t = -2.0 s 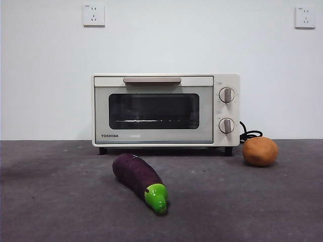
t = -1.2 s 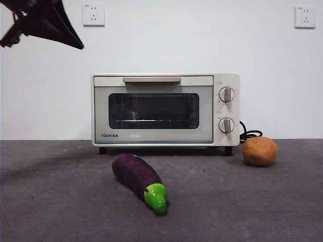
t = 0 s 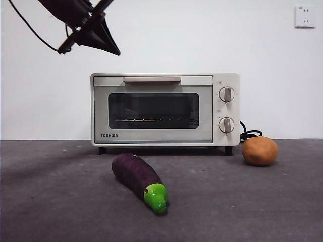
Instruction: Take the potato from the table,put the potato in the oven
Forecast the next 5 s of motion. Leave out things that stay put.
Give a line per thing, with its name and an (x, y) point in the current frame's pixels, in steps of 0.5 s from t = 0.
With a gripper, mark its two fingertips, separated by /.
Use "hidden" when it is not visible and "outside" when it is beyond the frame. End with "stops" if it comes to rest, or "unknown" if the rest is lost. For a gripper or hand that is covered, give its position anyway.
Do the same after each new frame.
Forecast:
toaster oven door with window: (153, 110) (153, 110) (153, 110) (153, 110) (153, 111) (152, 116) (151, 127) (150, 145) stops
left gripper: (118, 55)/(120, 53) (127, 72)/(129, 70) (134, 75)/(136, 73) (135, 77)/(138, 76) (135, 85)/(138, 83) (135, 99)/(139, 97) (126, 128)/(130, 127) (116, 141)/(120, 140) (135, 98)/(139, 97) outside outside
right gripper: outside outside outside outside outside outside outside outside outside (296, 9)/(318, 31) (245, 63)/(294, 91)

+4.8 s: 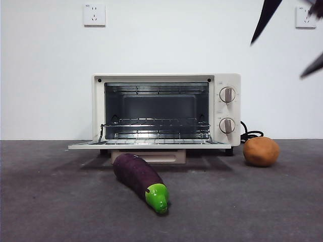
orange-brown potato: (260, 152) (260, 152) (260, 152) (260, 152) (265, 150) (284, 127) (232, 4) (186, 41) (150, 74) (149, 89) (155, 96)
right gripper: (251, 45)/(300, 78) (235, 95)/(284, 113) (241, 121)/(286, 135) (245, 139)/(286, 149) (250, 147)/(285, 157) (265, 135)/(302, 139) (209, 6)/(245, 13) (165, 45)/(200, 51) (131, 79)/(164, 83) (132, 93)/(162, 96) (138, 101)/(167, 105)

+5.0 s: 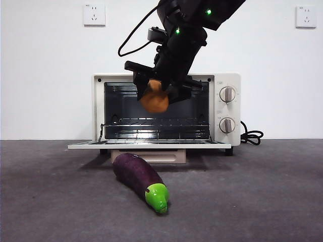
orange-brown potato: (154, 96) (157, 101) (159, 106) (157, 110) (154, 111) (149, 112) stops
left gripper: outside outside outside outside outside outside outside outside (62, 87)/(66, 85) (56, 139)/(60, 137) (58, 163)/(62, 161)
right gripper: (138, 101)/(167, 104) (141, 105)/(169, 109) (143, 109)/(171, 113) (140, 105)/(170, 111) (133, 93)/(168, 102) (132, 88)/(167, 94) (136, 85)/(167, 87) outside outside outside outside

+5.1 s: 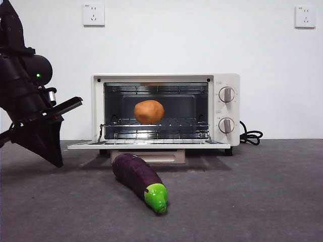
orange-brown potato: (149, 112) (149, 112) (150, 111) (150, 109) (151, 106) (151, 105) (151, 106) (152, 109) stops
toaster oven door with window: (150, 146) (151, 145) (151, 143) (152, 139) (153, 121) (153, 113) (154, 110) stops
left gripper: (59, 167)/(63, 165) (70, 162)/(74, 160) (73, 158)/(76, 156) (76, 154)/(79, 152) (88, 121)/(90, 119) (96, 105)/(98, 103) (101, 92)/(102, 90) (101, 87)/(102, 85) (96, 69)/(98, 67) (74, 32)/(76, 30) outside

